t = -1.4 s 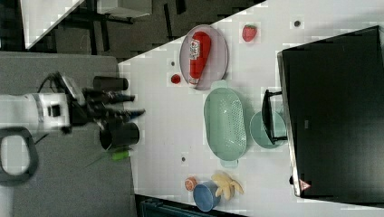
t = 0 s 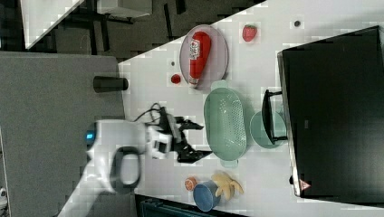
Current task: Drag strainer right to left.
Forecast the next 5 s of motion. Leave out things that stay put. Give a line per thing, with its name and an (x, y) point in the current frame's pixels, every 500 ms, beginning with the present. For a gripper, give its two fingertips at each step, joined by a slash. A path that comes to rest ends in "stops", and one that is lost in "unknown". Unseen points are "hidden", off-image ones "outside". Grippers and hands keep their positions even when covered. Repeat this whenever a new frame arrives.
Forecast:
green oval strainer: (225, 124) (225, 124) (224, 124) (218, 125) (207, 127) (196, 129) (187, 130) (179, 130) (172, 131) (165, 131) (159, 132)
black robot gripper: (203, 127)/(212, 152) (217, 109)/(225, 132) (223, 112)/(229, 135) (219, 116)/(224, 139) (205, 119)/(208, 141) (191, 122)/(193, 143) (184, 120)/(185, 141) (177, 119)/(177, 139) (170, 119)/(171, 139) (164, 122)/(165, 141) (156, 122)/(158, 141)

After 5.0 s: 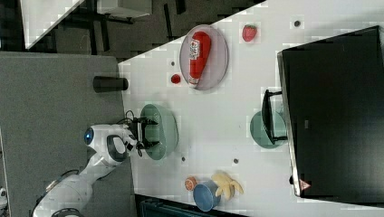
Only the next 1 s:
black robot gripper: (158, 123)/(160, 142) (139, 111)/(145, 131) (120, 98)/(131, 120)

